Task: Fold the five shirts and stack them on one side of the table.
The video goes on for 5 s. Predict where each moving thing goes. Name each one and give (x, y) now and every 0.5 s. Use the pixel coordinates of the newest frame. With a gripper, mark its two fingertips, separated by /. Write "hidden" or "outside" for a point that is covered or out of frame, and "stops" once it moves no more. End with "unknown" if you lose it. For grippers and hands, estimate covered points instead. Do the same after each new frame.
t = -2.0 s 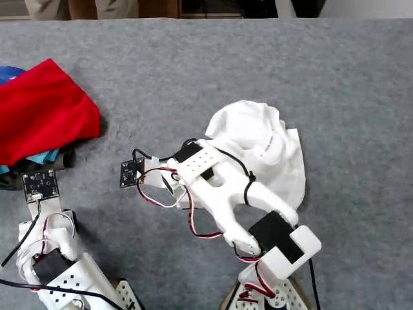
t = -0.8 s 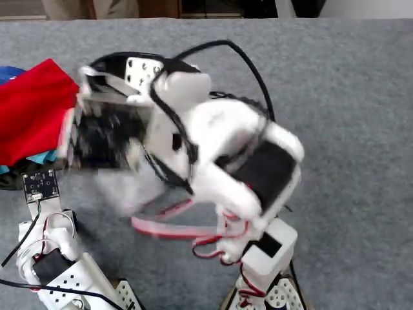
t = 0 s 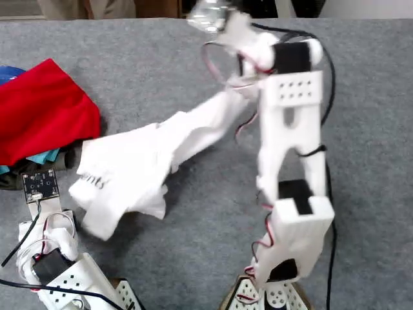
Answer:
white printed T-shirt: (150, 160) (152, 159) (152, 159) (152, 159) (152, 159) (152, 159) (153, 158) (158, 153) (168, 150) (202, 157) (235, 163)
left gripper: (65, 220)/(72, 218) (98, 204)/(108, 207) (119, 196)/(135, 203) (143, 195)/(163, 207) (151, 201)/(169, 213) (158, 206)/(169, 214) (162, 206)/(168, 210) (161, 188)/(167, 191) (149, 169)/(156, 173) (98, 148)/(108, 151) (48, 127)/(59, 130)
right gripper: (242, 92)/(247, 87) (259, 119)/(264, 115) (263, 112)/(268, 108) (263, 112)/(268, 108) (263, 111)/(268, 107) (263, 110)/(268, 107) (263, 110)/(269, 106) (264, 107)/(270, 104) (277, 102)/(283, 100) (337, 88)/(342, 87) (396, 73)/(401, 75)

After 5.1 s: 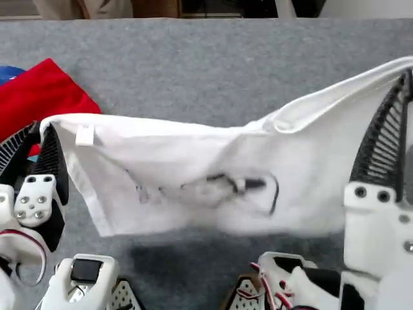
white printed T-shirt: (242, 165) (226, 153) (201, 120) (202, 125) (203, 152) (203, 159) (203, 165) stops
left gripper: (37, 123)/(50, 125) (58, 98)/(68, 99) (84, 63)/(92, 62) (94, 64)/(101, 64) (104, 125)/(110, 125) (117, 168)/(123, 169) (114, 193)/(120, 195) (114, 198)/(120, 199) (112, 202)/(121, 204) (100, 193)/(114, 195) (87, 171)/(102, 172)
right gripper: (408, 70)/(412, 72) (337, 46)/(347, 53) (262, 23)/(268, 19) (258, 34)/(264, 30) (263, 88)/(269, 84) (265, 134)/(270, 129) (268, 173)/(274, 168) (276, 190)/(281, 185) (279, 203)/(286, 196) (279, 204)/(290, 193) (280, 186)/(292, 175)

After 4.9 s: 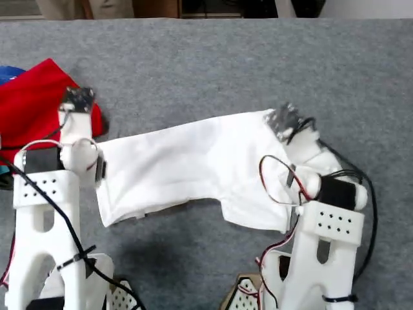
left gripper: (84, 173)/(100, 174) (95, 165)/(107, 164) (95, 159)/(105, 157) (87, 145)/(96, 143) (90, 144)/(99, 142) (93, 141)/(102, 140) (98, 158)/(107, 158) (103, 191)/(113, 191) (98, 199)/(107, 198) (95, 200)/(104, 198) (95, 200)/(104, 198)
right gripper: (284, 197)/(296, 185) (269, 157)/(280, 149) (270, 137)/(280, 131) (281, 120)/(290, 115) (274, 119)/(283, 115) (277, 115)/(286, 111) (286, 109)/(295, 106) (298, 121)/(306, 116) (292, 142)/(298, 136) (258, 216)/(260, 204) (252, 230)/(253, 210)

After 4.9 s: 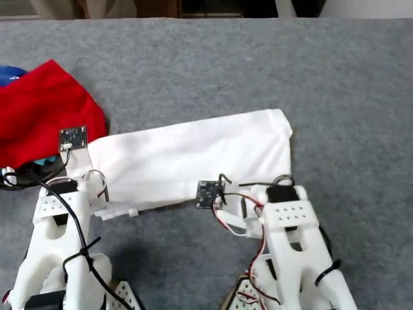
white printed T-shirt: (199, 166) (199, 166) (199, 166) (199, 165) (197, 163) (193, 161) (189, 160) (184, 158) stops
right gripper: (252, 229)/(253, 209) (252, 232)/(253, 213) (251, 222)/(251, 210) (250, 212)/(250, 207) (251, 195)/(251, 190) (250, 177)/(250, 171) (239, 165)/(239, 159) (228, 153)/(227, 147) (228, 143)/(228, 136) (236, 134)/(236, 125) (226, 136)/(227, 128)

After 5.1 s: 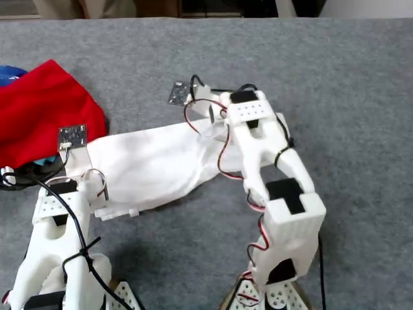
left gripper: (95, 200)/(104, 198) (95, 200)/(104, 198) (95, 200)/(104, 198) (95, 200)/(104, 198) (95, 200)/(104, 198) (93, 200)/(103, 199) (85, 200)/(99, 197) (85, 197)/(108, 191) (89, 193)/(116, 186) (106, 183)/(122, 180) (123, 174)/(129, 174)
right gripper: (223, 138)/(224, 130) (225, 127)/(227, 119) (219, 139)/(222, 132) (216, 128)/(220, 121) (207, 137)/(211, 130) (210, 145)/(214, 138) (244, 138)/(248, 131) (265, 164)/(271, 157) (283, 185)/(289, 179) stops

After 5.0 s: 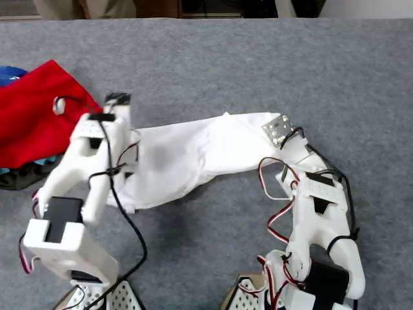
white printed T-shirt: (187, 156) (217, 149) (229, 146) (232, 144) (234, 142) (236, 141) (236, 141) (236, 141) (236, 142) (237, 142) (240, 142)
left gripper: (123, 174)/(129, 174) (192, 145)/(199, 147) (234, 141)/(241, 144) (245, 136)/(255, 138) (255, 130)/(269, 132) (245, 118)/(262, 119) (168, 113)/(183, 113) (134, 127)/(148, 127) (110, 181)/(122, 178) stops
right gripper: (283, 185)/(289, 179) (294, 180)/(301, 176) (301, 178)/(310, 176) (306, 178)/(314, 176) (310, 177)/(319, 176) (314, 177)/(323, 176) (301, 157)/(310, 155) (251, 138)/(258, 133) (217, 135)/(224, 129) (255, 136)/(261, 130) (260, 128)/(267, 122)

